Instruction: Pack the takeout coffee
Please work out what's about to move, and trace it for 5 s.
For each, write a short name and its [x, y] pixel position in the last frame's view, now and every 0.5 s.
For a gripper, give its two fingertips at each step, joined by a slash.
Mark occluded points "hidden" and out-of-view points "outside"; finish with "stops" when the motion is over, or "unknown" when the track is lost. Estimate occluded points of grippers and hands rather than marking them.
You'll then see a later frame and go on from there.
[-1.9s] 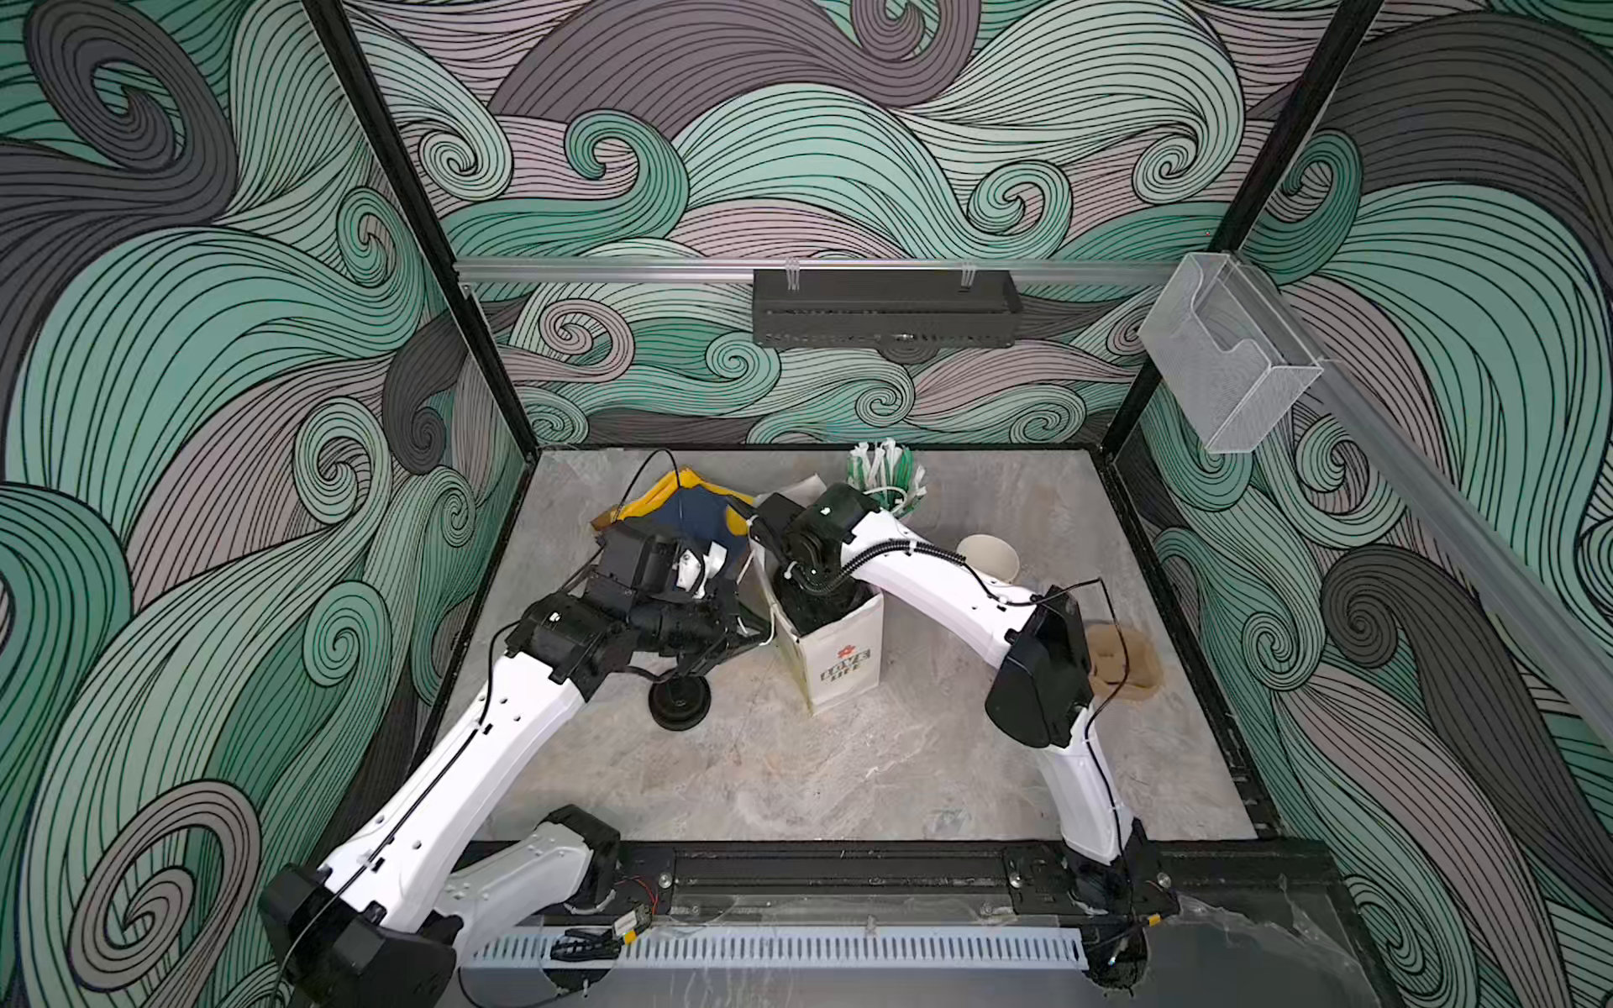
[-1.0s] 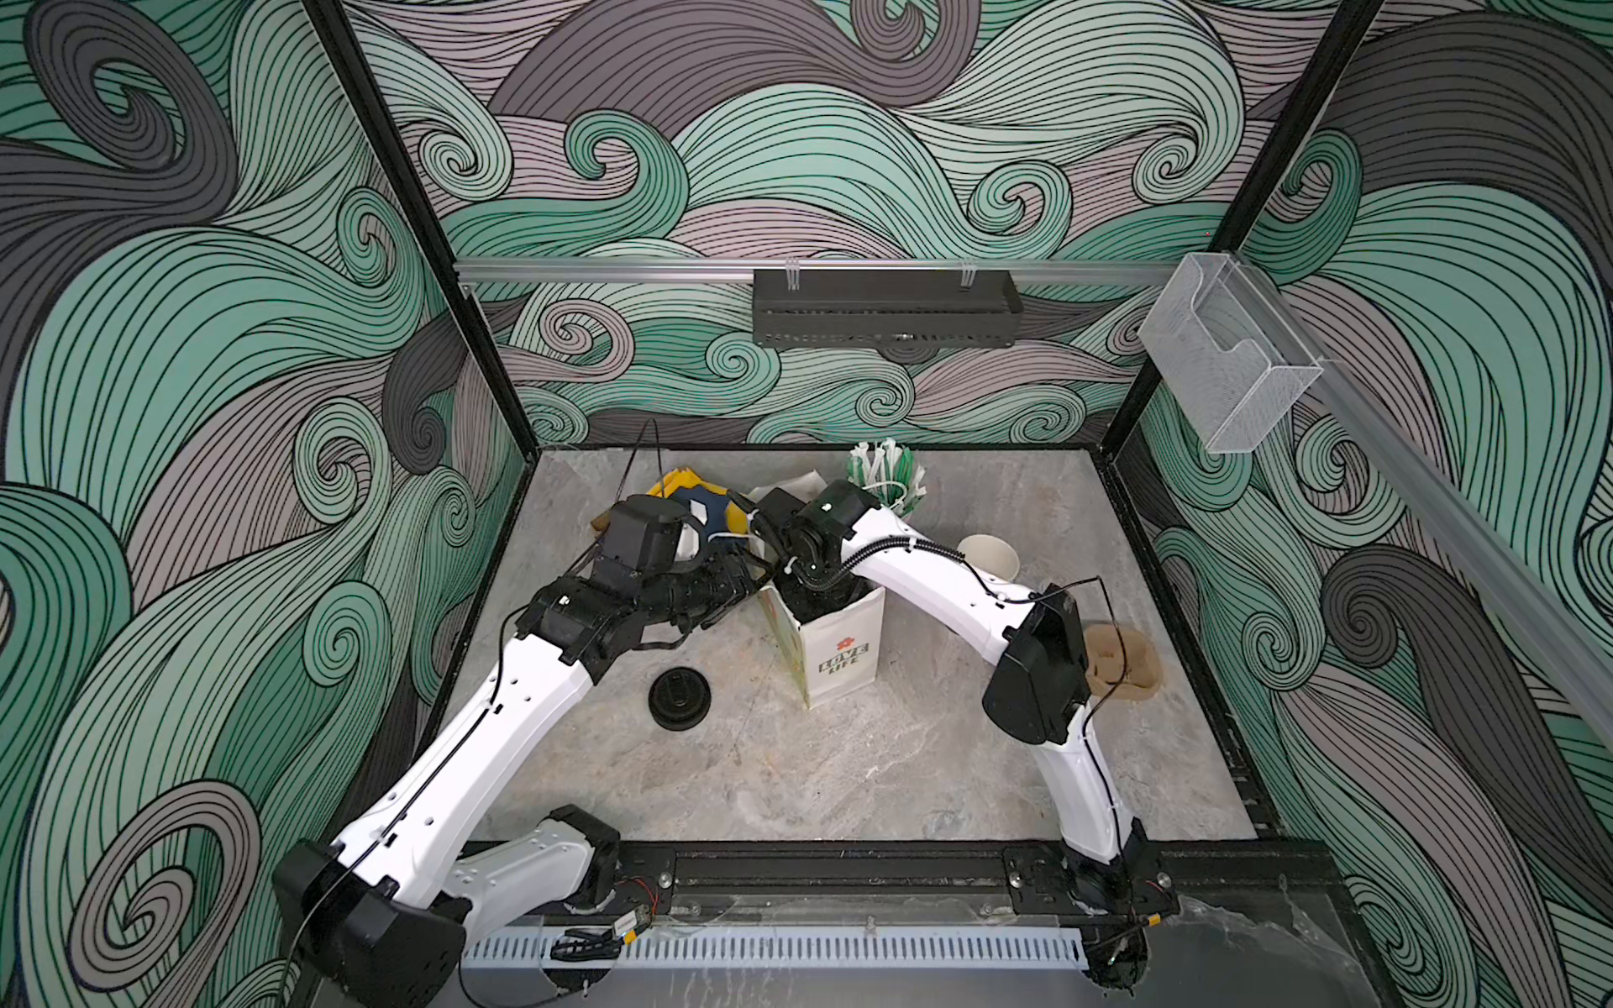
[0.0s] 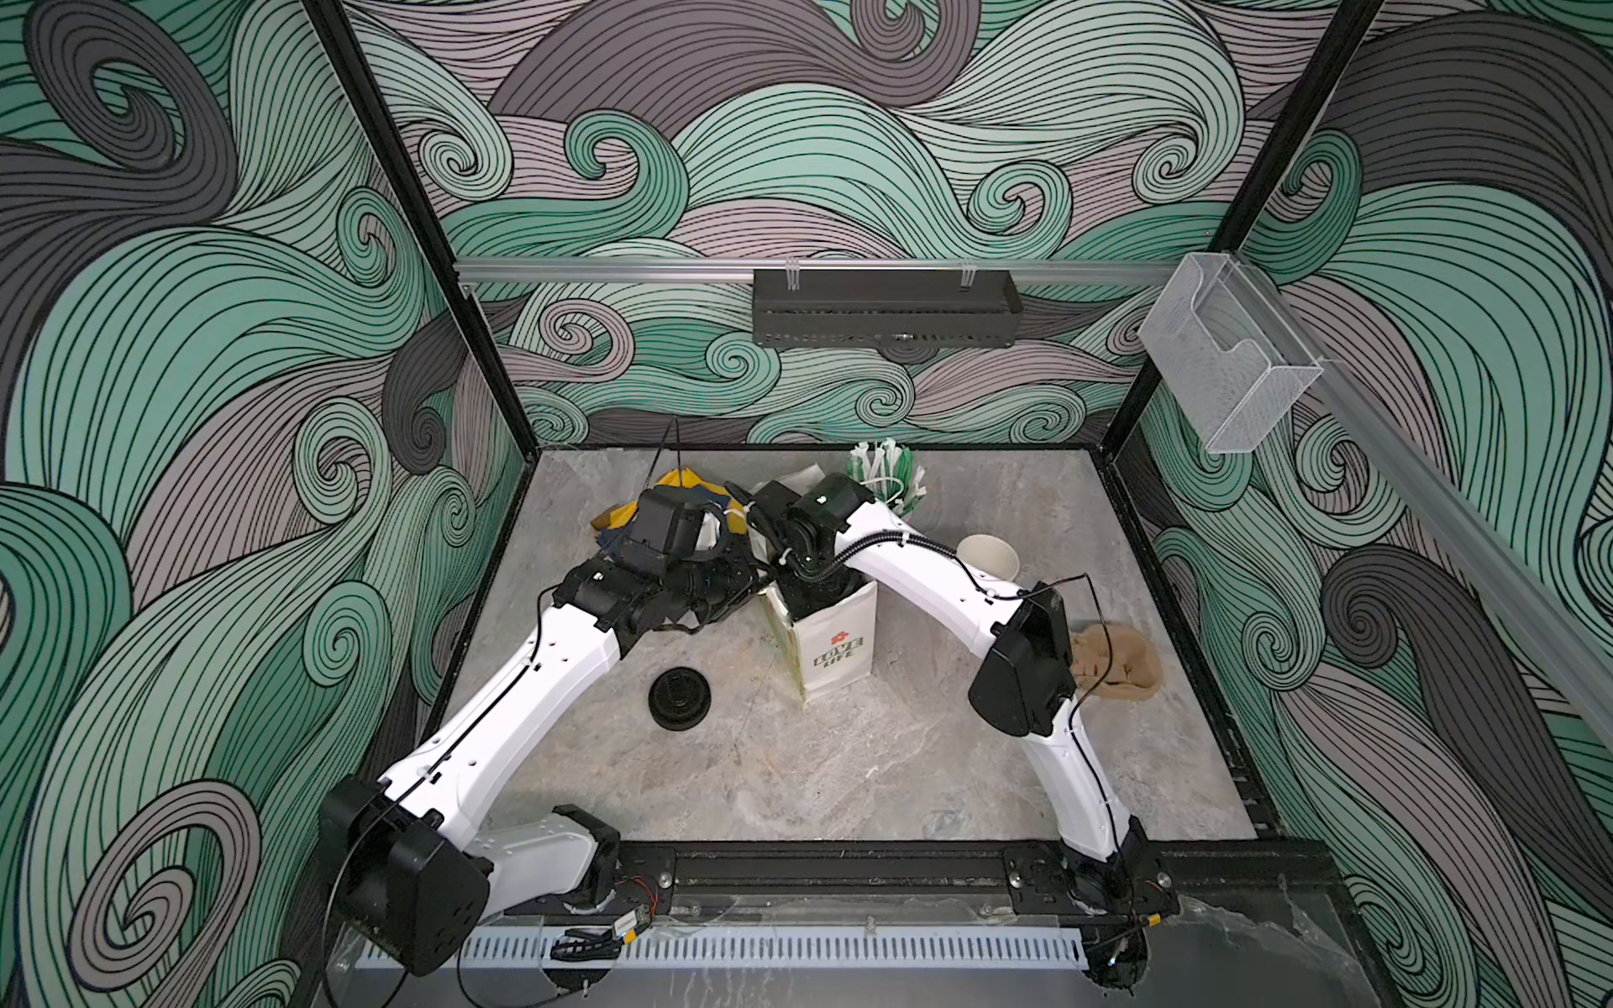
robot's left gripper: [774, 579]/[777, 576] [774, 578]/[777, 576] [774, 578]/[776, 576] [775, 578]/[777, 576] [775, 579]/[777, 577] [778, 571]/[780, 569] [770, 586]/[771, 584] [752, 596]/[754, 595] [757, 598]/[759, 597] [740, 596]/[774, 569] [661, 567]/[713, 535]
robot's right gripper: [804, 628]/[841, 614] [804, 628]/[841, 615] [804, 628]/[841, 615] [800, 628]/[844, 613] [794, 620]/[851, 602] [804, 608]/[857, 592] [805, 624]/[858, 608] [804, 617]/[855, 604] [779, 585]/[838, 572] [751, 551]/[804, 530] [900, 518]/[950, 514]

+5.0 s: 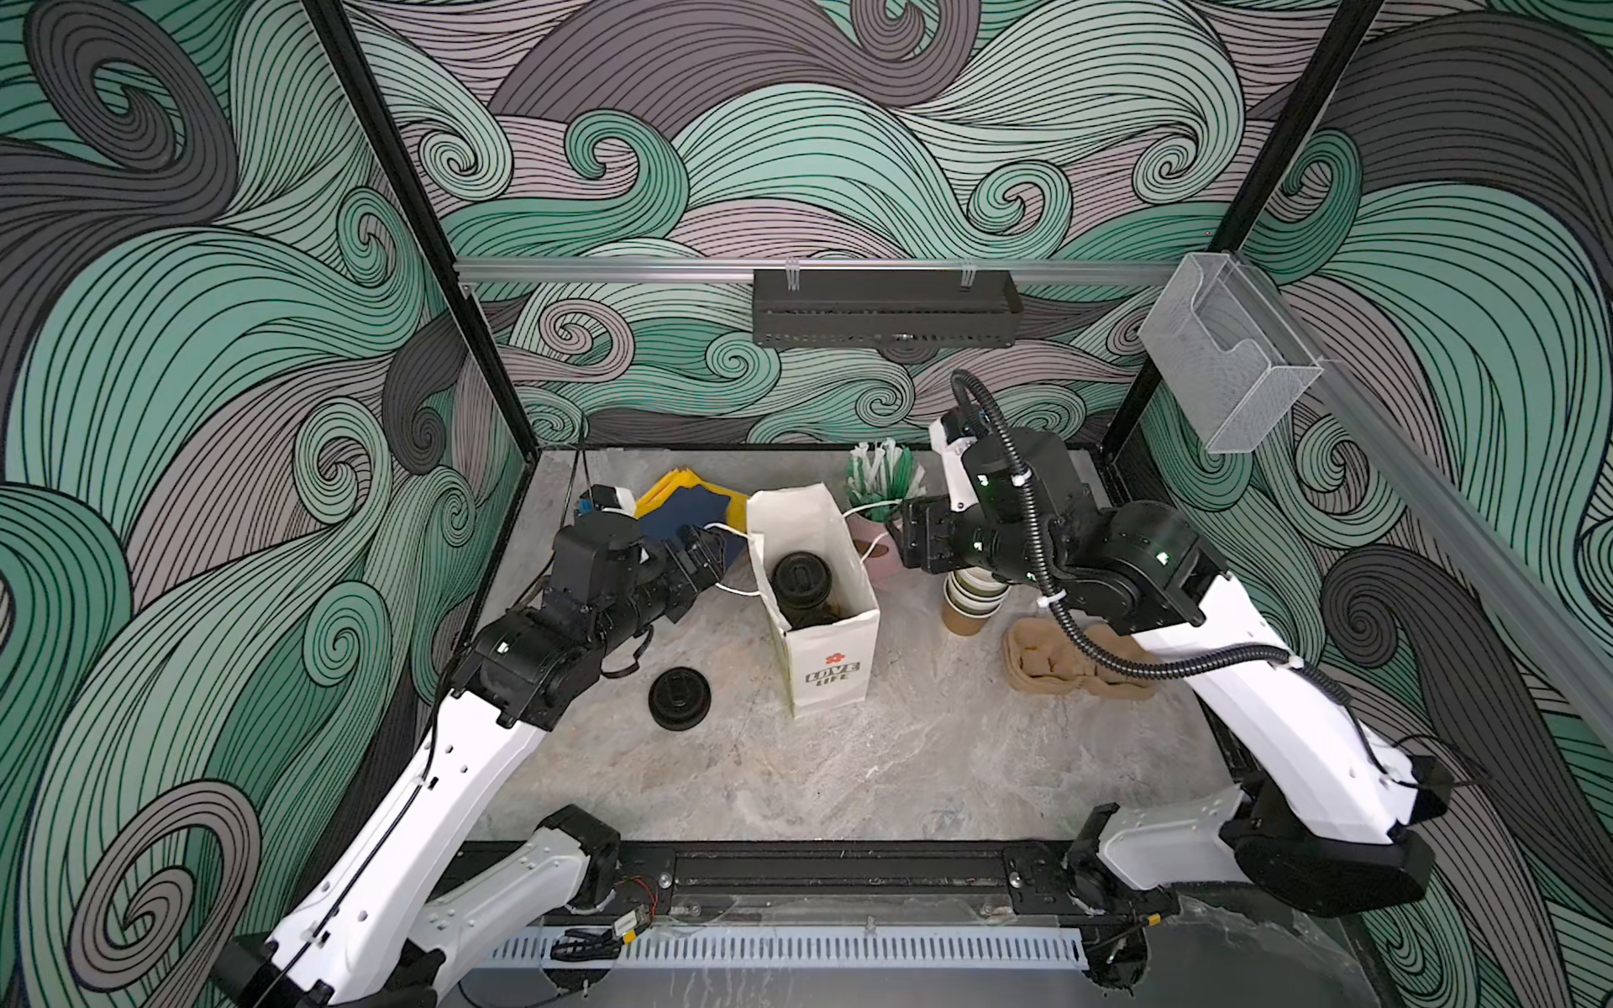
robot's left gripper: [668, 570]/[719, 537] [649, 500]/[711, 481] [656, 445]/[718, 430] stops
robot's right gripper: [887, 519]/[938, 512] [938, 514]/[974, 520] [904, 453]/[926, 453] [900, 458]/[913, 458] [908, 458]/[909, 458] [920, 428]/[921, 428] [916, 446]/[920, 446] [891, 420]/[915, 418] [866, 440]/[886, 439] [865, 431]/[882, 431] [872, 429]/[874, 429]

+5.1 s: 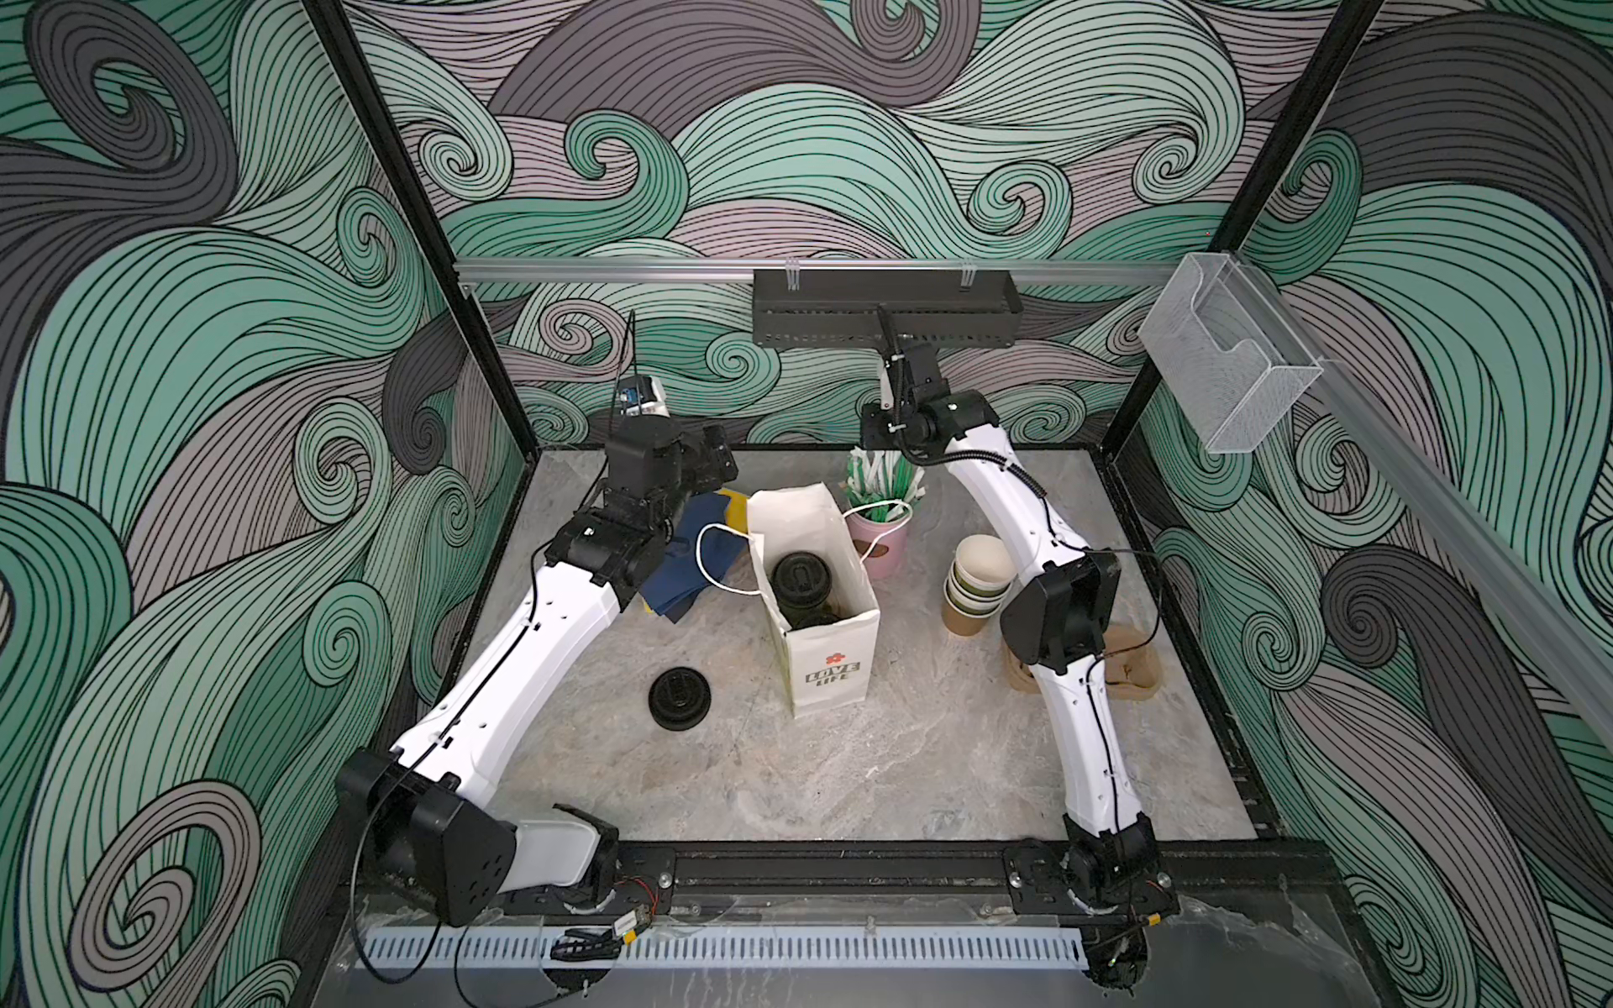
white wrapped straw: [880, 484] [885, 481] [885, 469] [891, 433] [862, 471] [806, 567] hidden hidden hidden hidden hidden
robot's left gripper: [661, 445]/[721, 429] [661, 445]/[721, 428] [661, 447]/[721, 430] [657, 457]/[716, 440] [614, 486]/[676, 460] [642, 530]/[699, 504] [659, 556]/[711, 528] [659, 560]/[712, 534] [662, 552]/[716, 529] [666, 534]/[719, 512] [664, 532]/[716, 509]
robot's right gripper: [873, 428]/[873, 428] [876, 414]/[877, 414] [874, 388]/[875, 388] [915, 350]/[916, 350] [878, 326]/[879, 326] [808, 467]/[809, 467] [760, 532]/[772, 529] [853, 436]/[871, 433] [918, 442]/[940, 446] [903, 458]/[920, 459] [903, 452]/[913, 452]

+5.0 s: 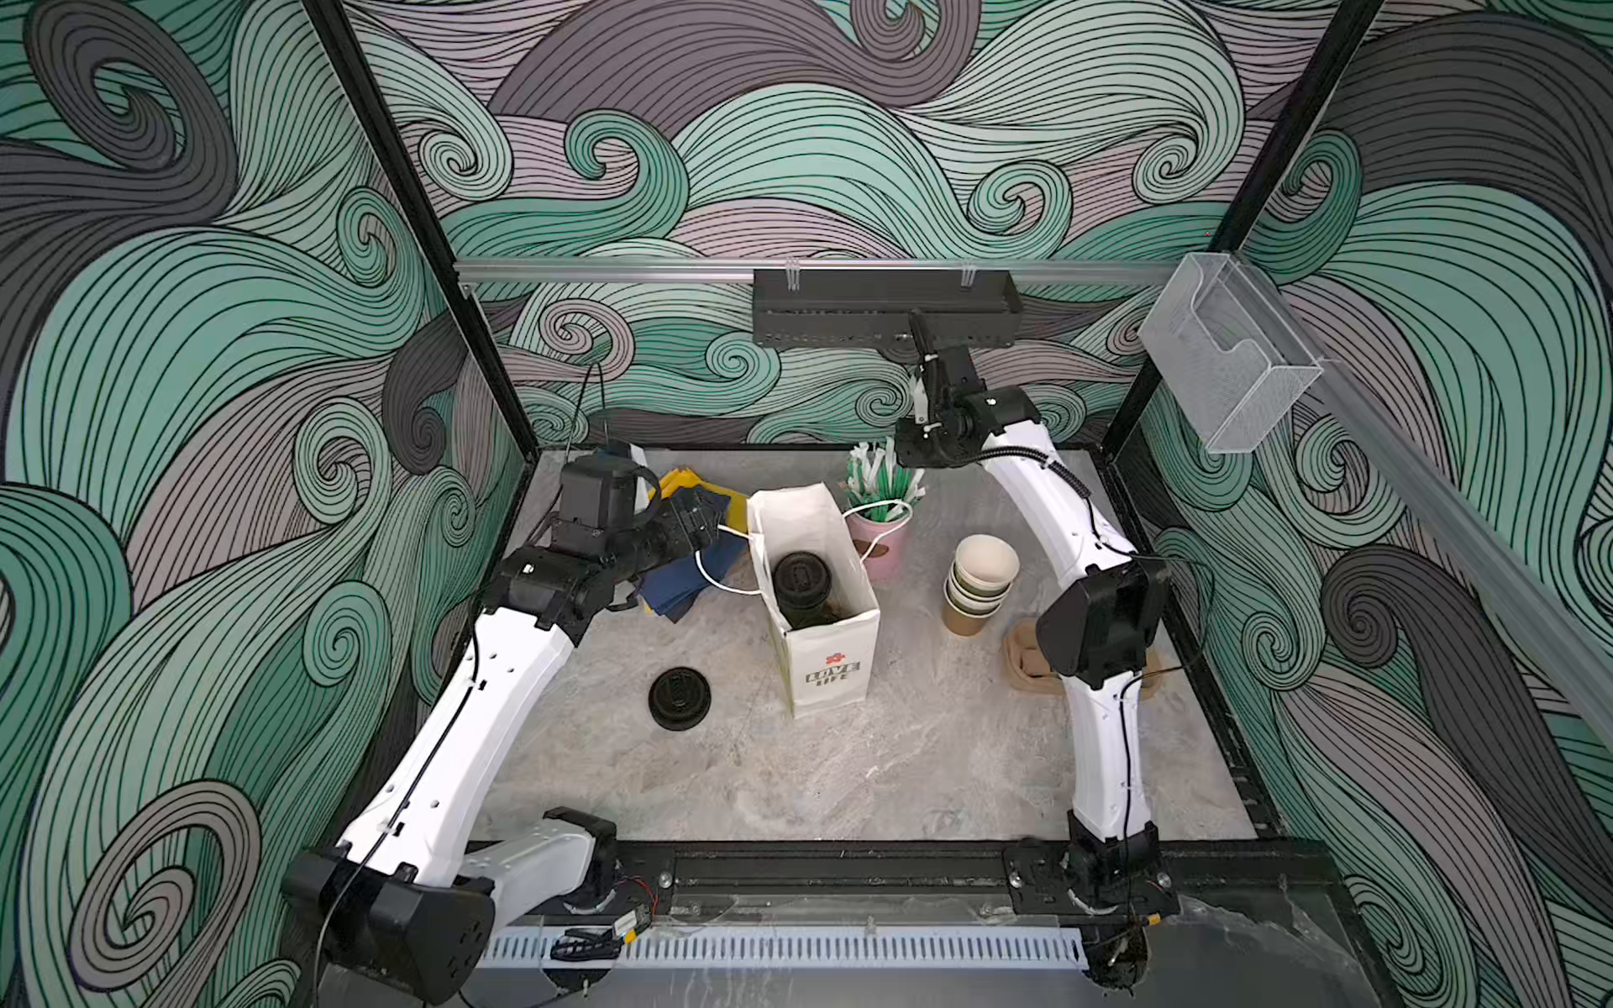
green straw: [892, 491] [892, 491] [892, 491] [895, 484] [897, 476] [905, 464] [927, 416] [834, 431] [809, 494] [785, 556] [775, 577]
robot's right gripper: [903, 452]/[913, 452] [905, 461]/[908, 461] [911, 451]/[913, 451] [915, 432]/[916, 432] [914, 415]/[915, 415] [934, 404]/[934, 404] [974, 348]/[974, 348] [869, 381]/[869, 381] [800, 495]/[801, 495] [772, 528]/[775, 527] [759, 512]/[778, 505]

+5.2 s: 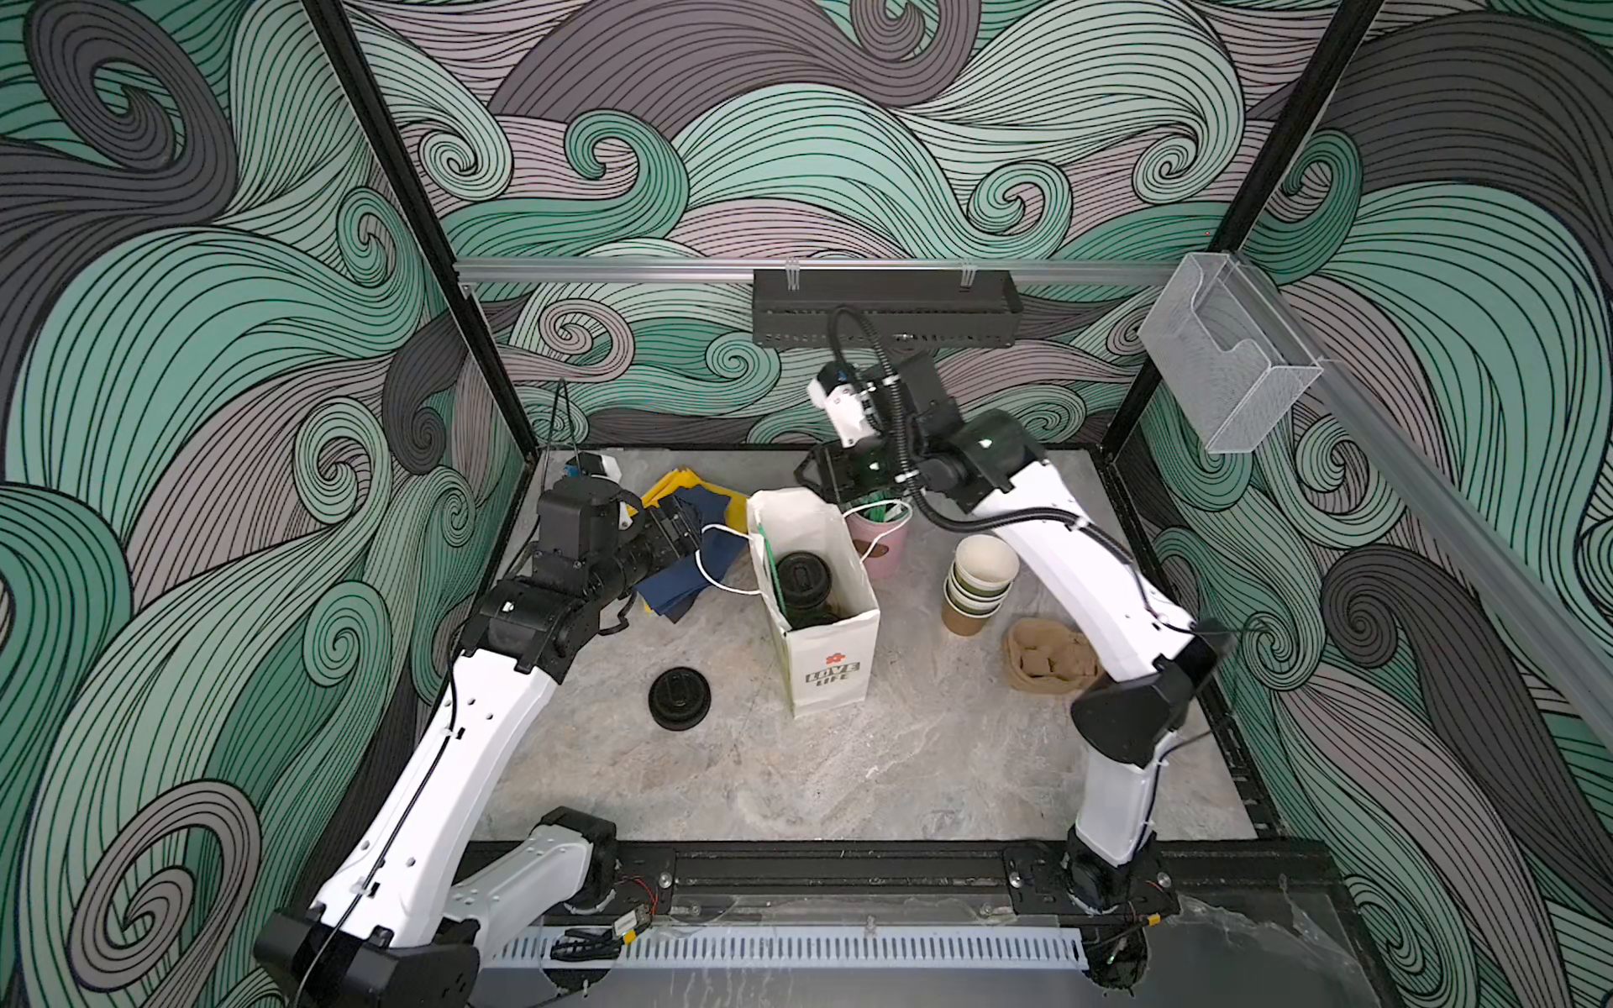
navy blue napkin: [681, 539] [681, 539] [681, 539] [681, 539] [681, 539] [681, 539] [681, 538] [679, 534] [656, 528] [636, 490] [629, 432]
robot's left gripper: [648, 537]/[696, 508] [602, 502]/[650, 464] [646, 613]/[668, 577] [647, 616]/[666, 577] [649, 612]/[667, 576] [650, 601]/[667, 571] [655, 587]/[669, 562] [660, 580]/[672, 558] [656, 543]/[658, 541] [617, 433]/[618, 432] [638, 409]/[640, 408]
robot's right gripper: [800, 474]/[821, 468] [941, 473]/[965, 475] [922, 462]/[945, 464] [911, 457]/[933, 457] [910, 456]/[933, 457] [909, 457]/[932, 458] [909, 457]/[932, 458] [910, 457]/[932, 458] [911, 458]/[934, 459] [851, 414]/[877, 407] [710, 467]/[734, 434]

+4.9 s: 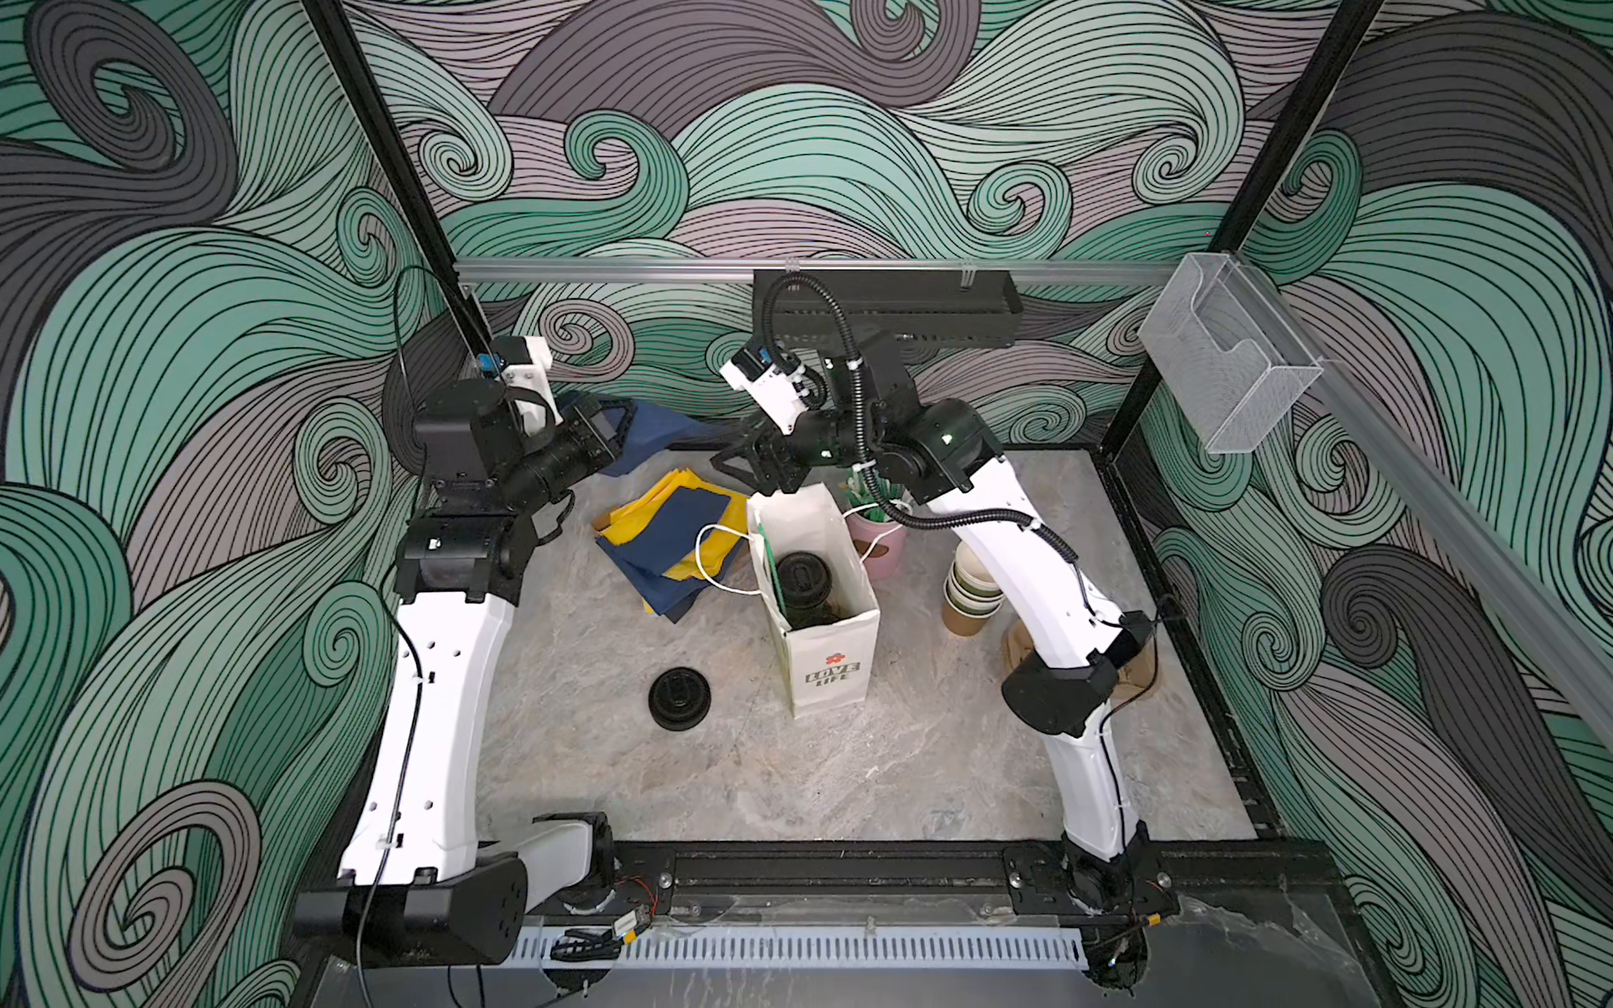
navy blue napkin: [633, 433] [605, 426] [718, 493] [747, 523] [767, 534] [834, 494] [809, 549] [806, 577] stops
robot's left gripper: [631, 405]/[633, 404] [661, 426]/[663, 425] [709, 462]/[710, 463] [748, 510]/[749, 512] [742, 496]/[763, 541] [647, 533]/[691, 533] [676, 574]/[703, 562] [641, 576]/[669, 562] [609, 598]/[641, 576] [633, 603]/[655, 575] [642, 584]/[656, 556]
robot's right gripper: [715, 461]/[740, 429] [687, 467]/[708, 431] [752, 490]/[771, 448] [740, 533]/[747, 496] [754, 540]/[754, 539] [823, 483]/[823, 483] [795, 534]/[796, 534] [800, 558]/[800, 558] [781, 551]/[823, 546] [806, 525]/[837, 520] [829, 507]/[858, 501]

